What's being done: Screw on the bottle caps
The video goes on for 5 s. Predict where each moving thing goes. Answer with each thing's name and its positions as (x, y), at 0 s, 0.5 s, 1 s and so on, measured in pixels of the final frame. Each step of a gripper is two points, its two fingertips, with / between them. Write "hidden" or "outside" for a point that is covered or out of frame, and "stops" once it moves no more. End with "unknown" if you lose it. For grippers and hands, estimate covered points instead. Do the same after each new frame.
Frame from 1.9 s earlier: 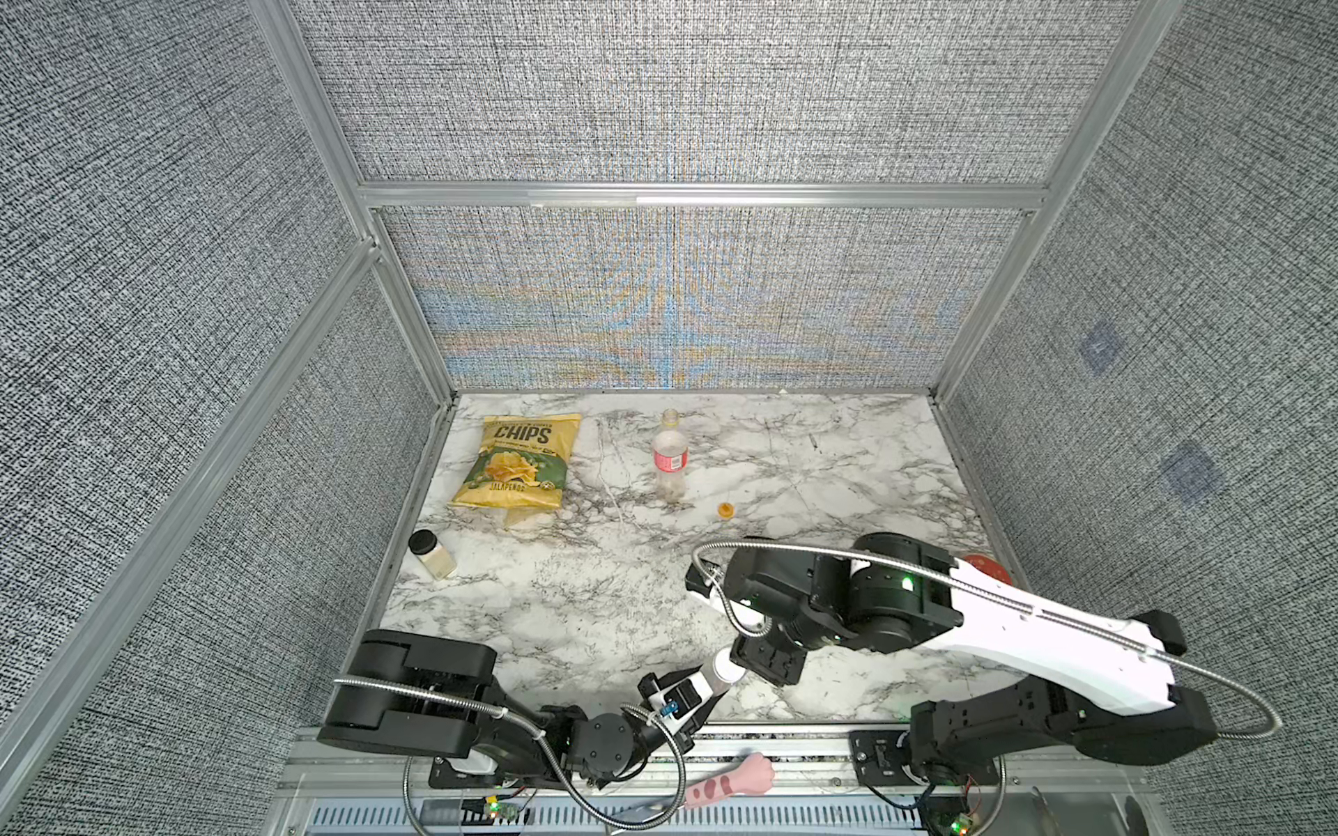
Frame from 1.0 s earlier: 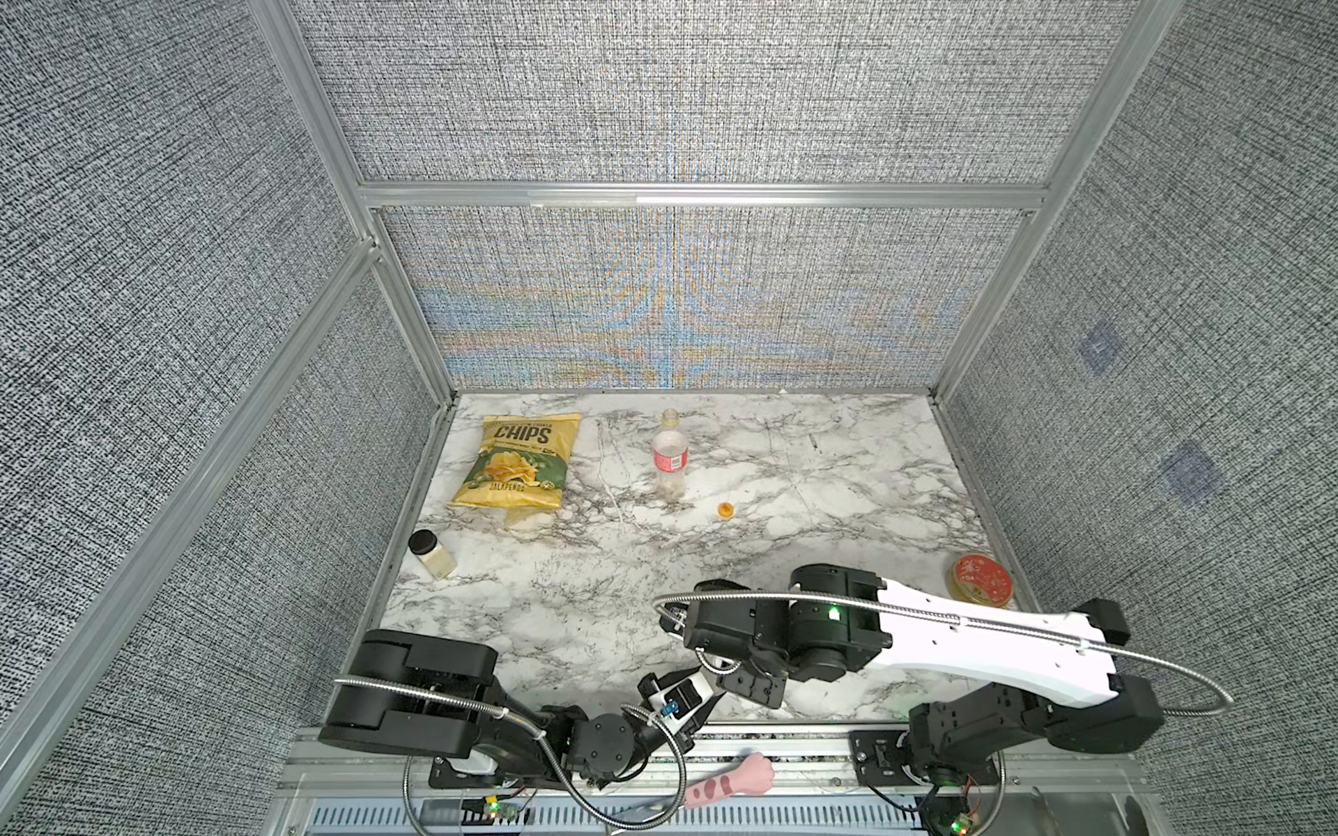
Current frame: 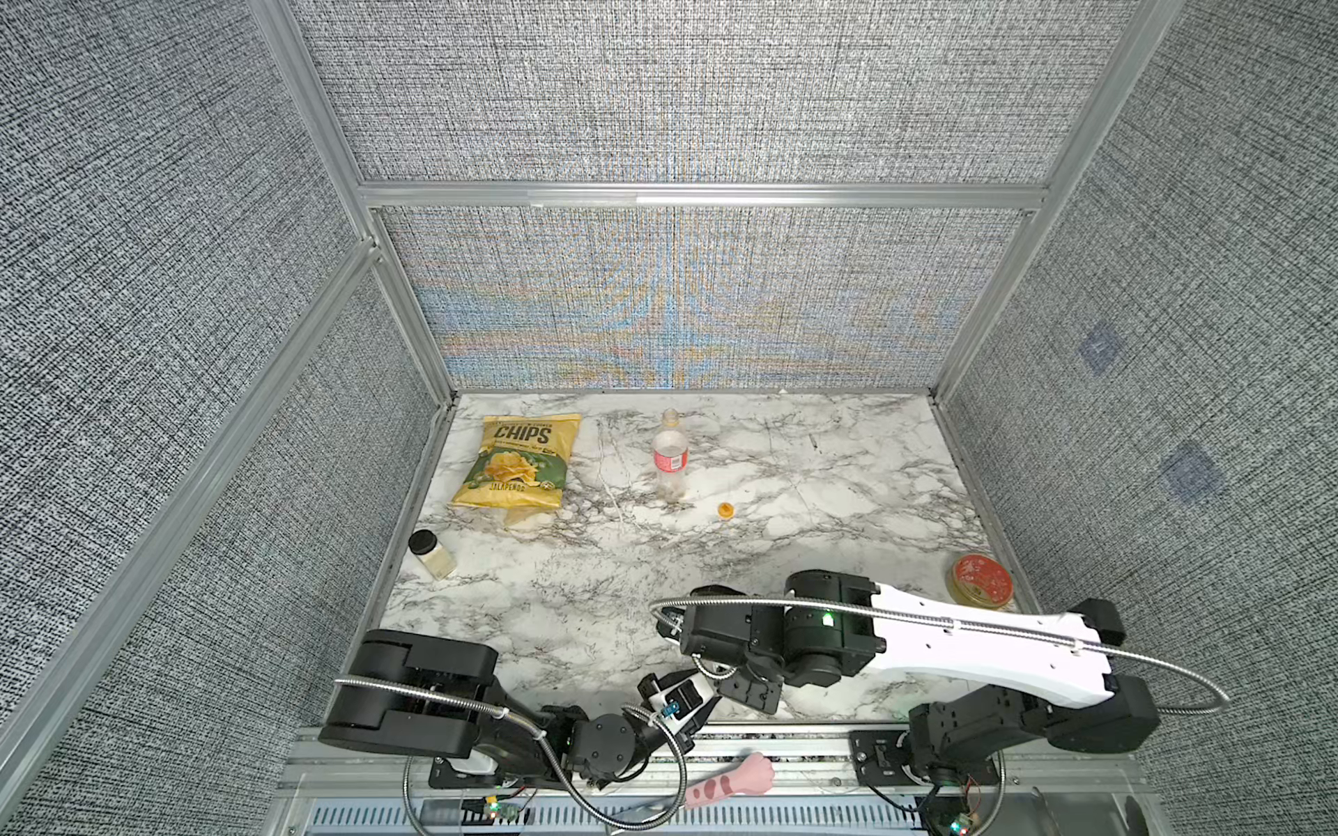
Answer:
robot's right gripper: (729, 680)/(738, 650) (724, 676)/(735, 650) (716, 670)/(731, 646) (709, 661)/(729, 642) (702, 641)/(741, 607) (724, 671)/(747, 624) (721, 679)/(737, 642) (721, 677)/(733, 648) (718, 675)/(734, 650) (713, 670)/(732, 650) (696, 664)/(732, 629)

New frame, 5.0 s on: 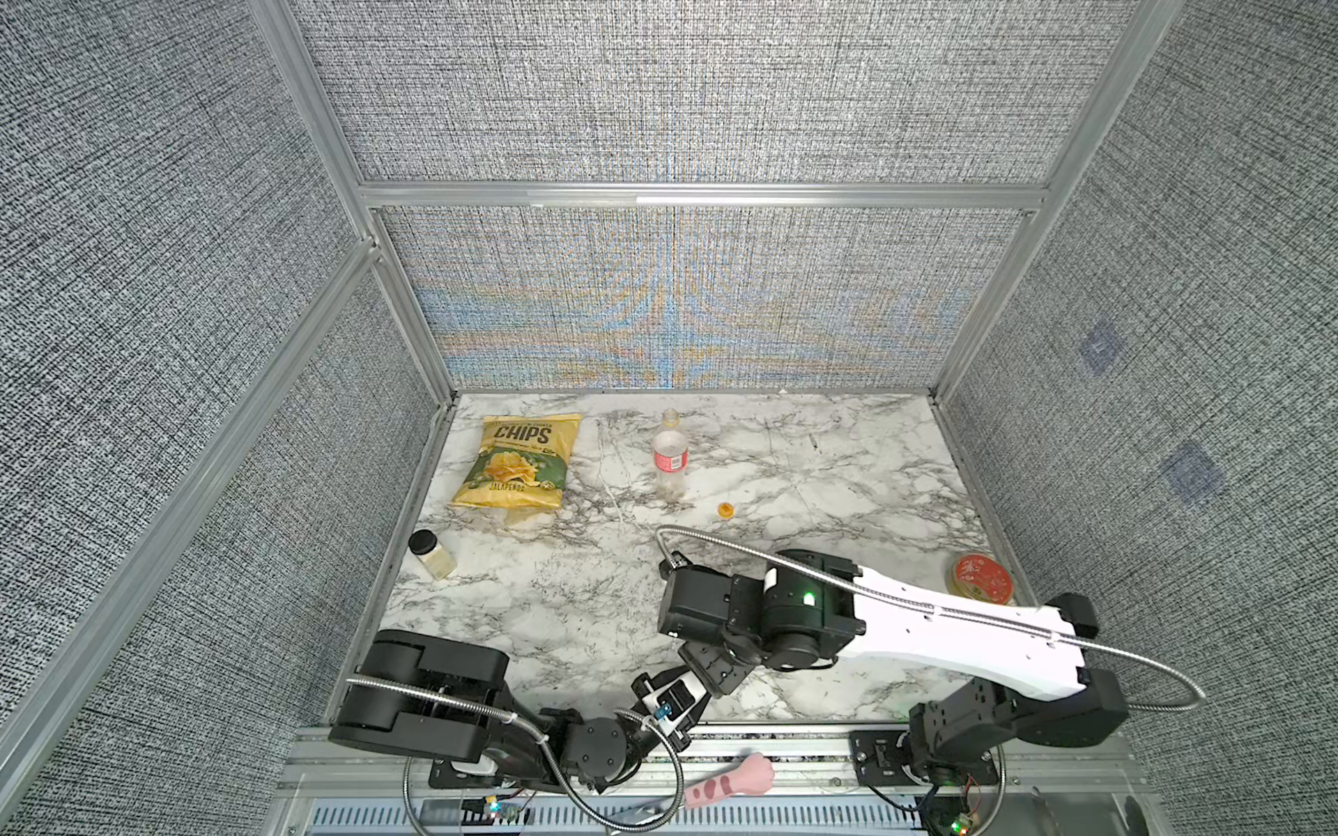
robot's right gripper: (696, 664)/(732, 629) (723, 684)/(745, 637) (724, 681)/(739, 647) (724, 678)/(735, 653) (723, 676)/(736, 652) (718, 670)/(734, 649) (709, 667)/(732, 640) (711, 661)/(728, 640) (708, 656)/(729, 639) (701, 642)/(744, 607) (716, 678)/(742, 637)

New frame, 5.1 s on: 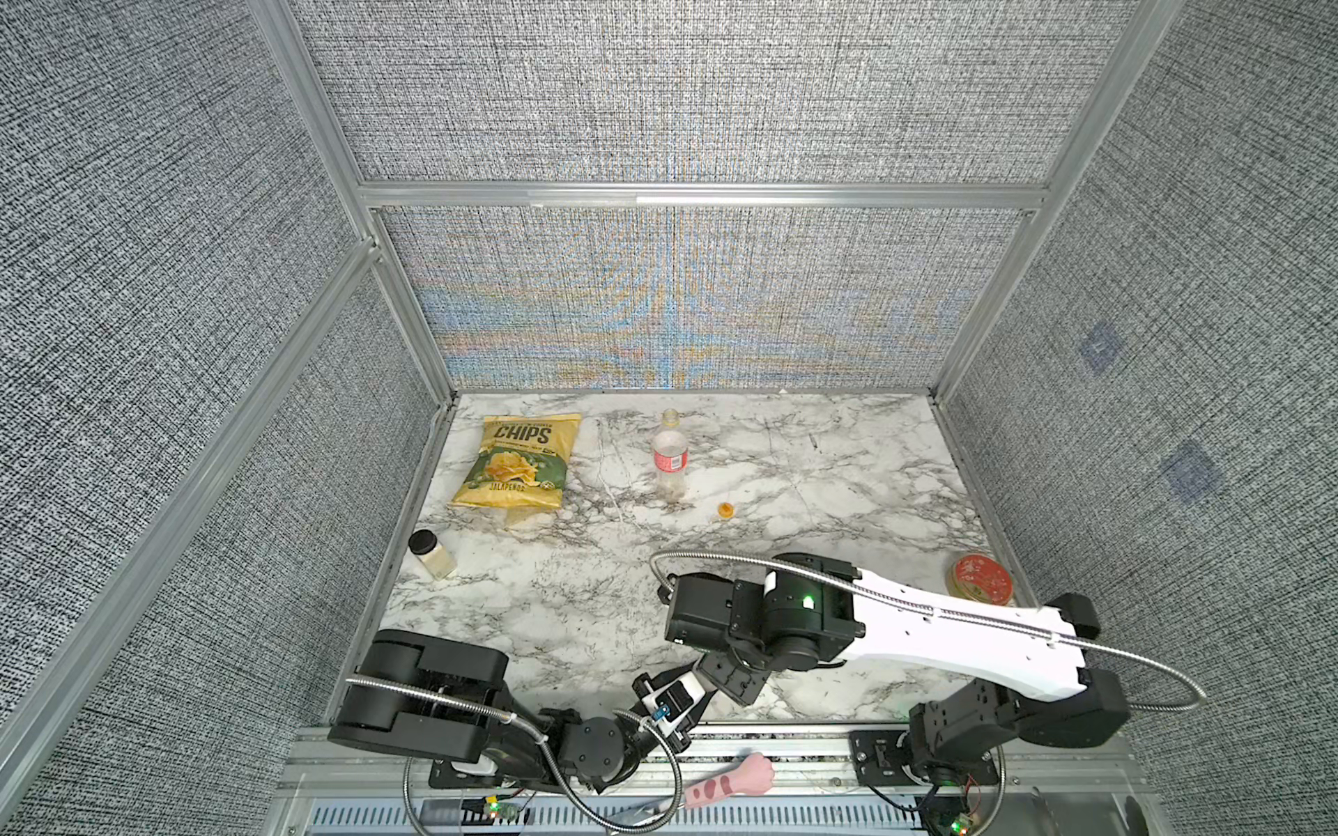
robot's right gripper: (718, 677)/(742, 639) (721, 675)/(737, 649) (719, 672)/(736, 650) (714, 665)/(734, 646) (710, 659)/(733, 643) (716, 671)/(745, 633) (715, 670)/(734, 643) (715, 668)/(733, 646) (708, 659)/(730, 641) stops

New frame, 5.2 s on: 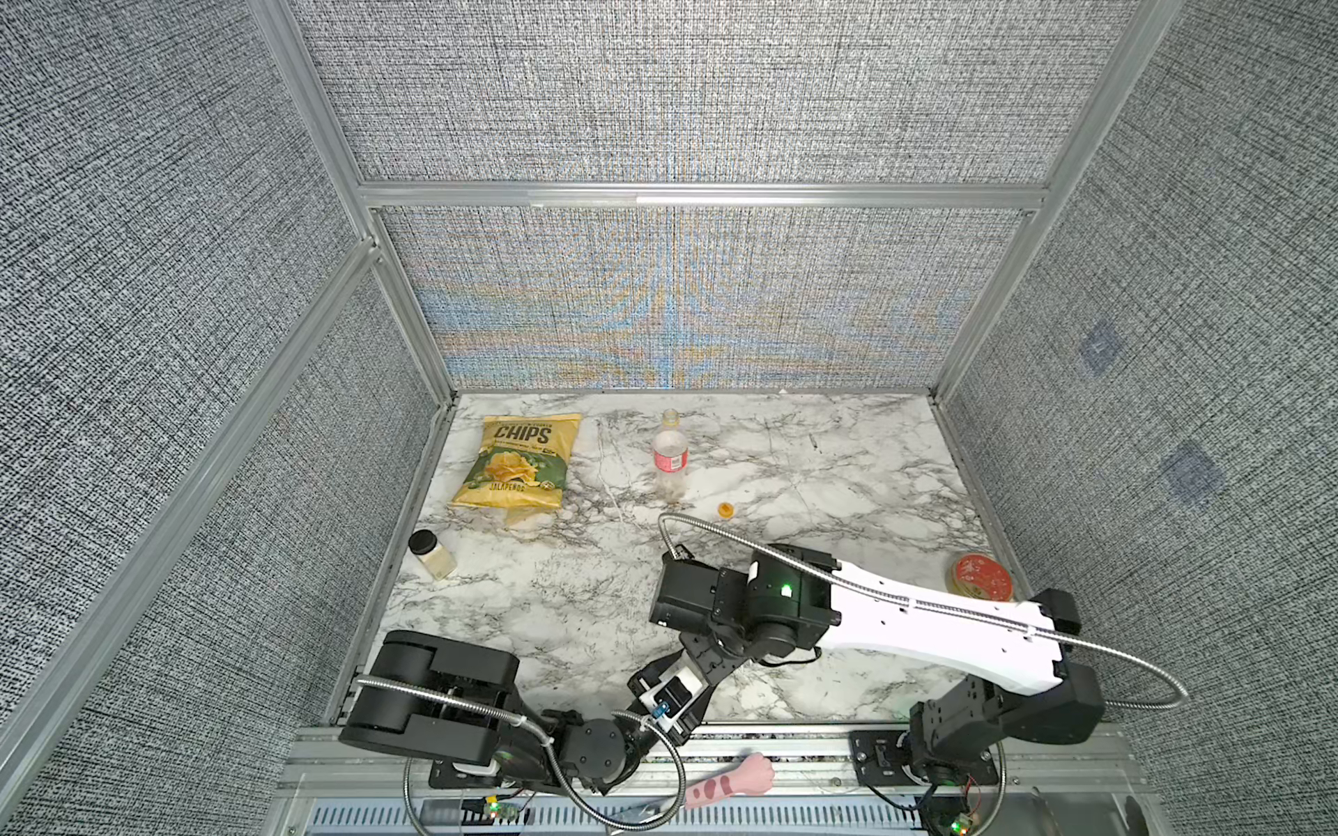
clear square bottle: (698, 667) (698, 658) (770, 571) (831, 497) stops
robot's left gripper: (695, 646)/(720, 676) (689, 636)/(732, 691) (686, 634)/(731, 687) (686, 634)/(731, 687) (689, 636)/(733, 690) (689, 636)/(734, 689) (690, 636)/(734, 689) (681, 629)/(728, 681) (634, 555)/(688, 583) (646, 514)/(695, 534) (662, 471)/(709, 488)
robot's right gripper: (700, 651)/(722, 634) (705, 634)/(727, 619) (782, 561)/(806, 553) (844, 491)/(868, 492) (847, 480)/(869, 483) (843, 472)/(865, 475) (833, 475)/(866, 478) (833, 447)/(890, 452) (834, 445)/(895, 449) (829, 459)/(890, 460) (829, 460)/(888, 458)

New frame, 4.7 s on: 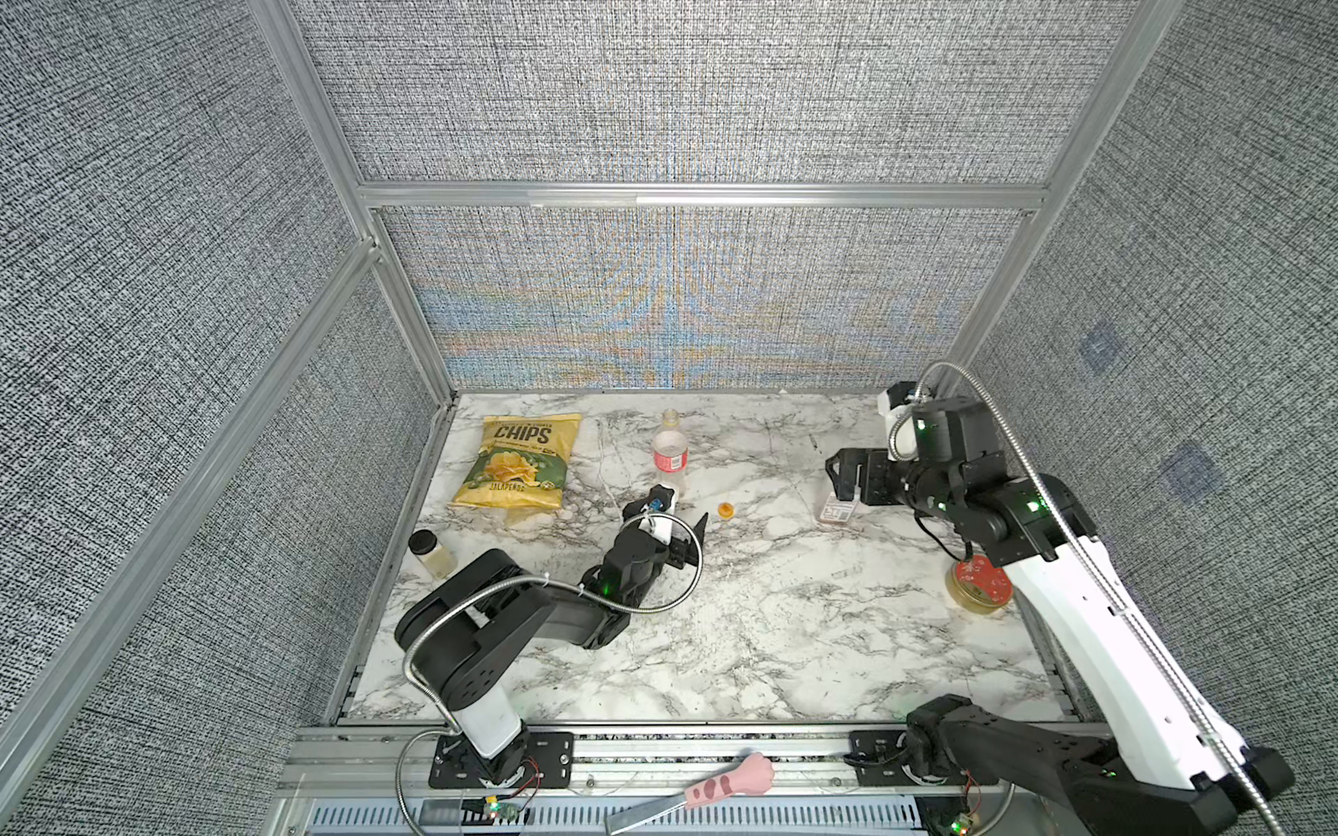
robot's left gripper: (658, 496)/(705, 515) (666, 471)/(712, 488) (663, 462)/(710, 473) (652, 464)/(700, 472) (650, 457)/(699, 464) (651, 457)/(693, 463) (654, 458)/(690, 464) stops
robot's right gripper: (829, 464)/(889, 464) (825, 460)/(884, 457) (811, 463)/(869, 459) (799, 463)/(855, 458) (792, 461)/(848, 455) (788, 464)/(844, 456) (785, 463)/(841, 455) stops

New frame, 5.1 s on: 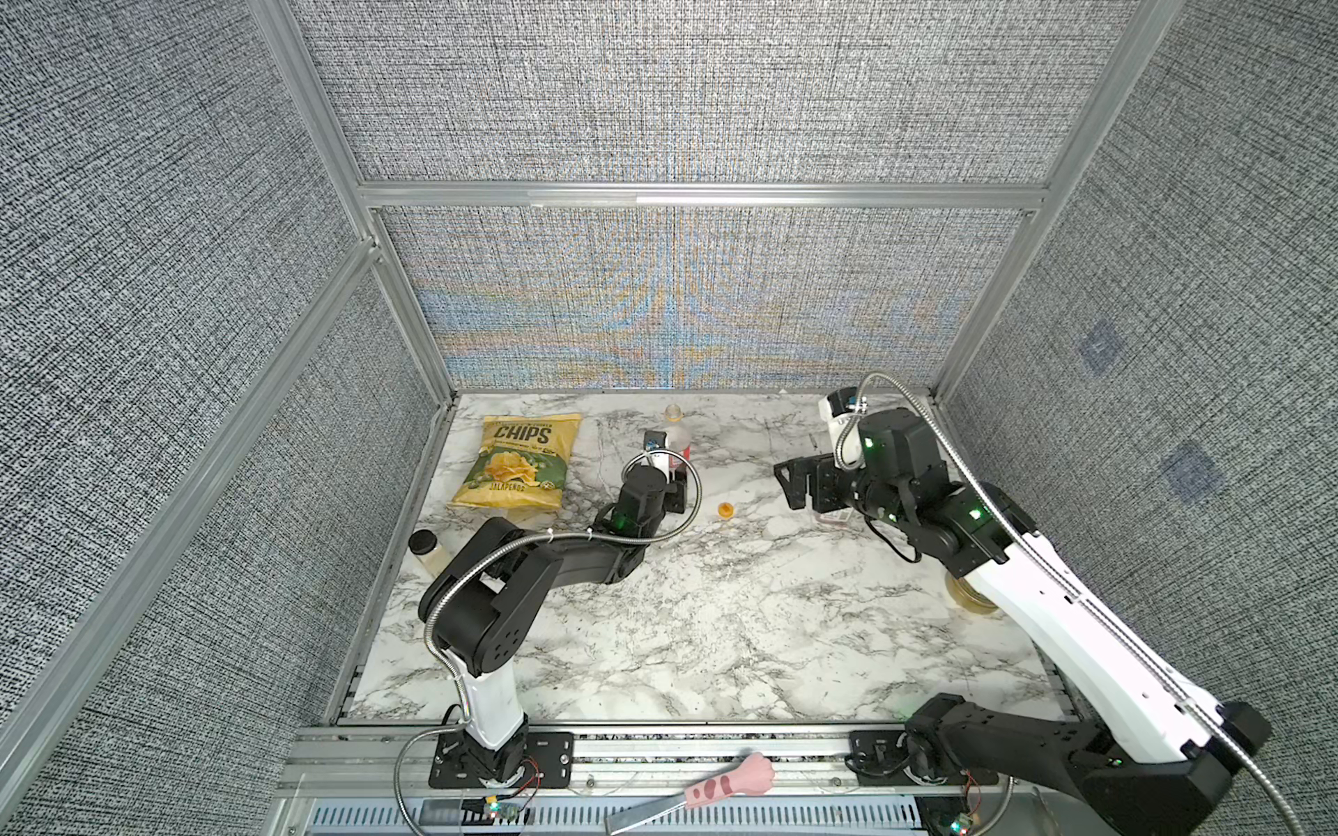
robot's left gripper: (658, 460)/(684, 464) (646, 464)/(693, 474) (643, 476)/(691, 491) (634, 489)/(684, 505) (637, 468)/(687, 485) (643, 461)/(692, 477) (646, 454)/(693, 470) (647, 452)/(694, 467) (644, 457)/(690, 472) (639, 479)/(688, 495) (586, 502)/(640, 504)
robot's right gripper: (776, 469)/(832, 458) (755, 446)/(808, 440) (727, 399)/(769, 411) (702, 387)/(735, 406) (682, 423)/(716, 440) (680, 437)/(715, 453) (683, 438)/(717, 454) (677, 438)/(710, 454) (677, 438)/(710, 454) (702, 400)/(738, 416) (699, 413)/(737, 417)

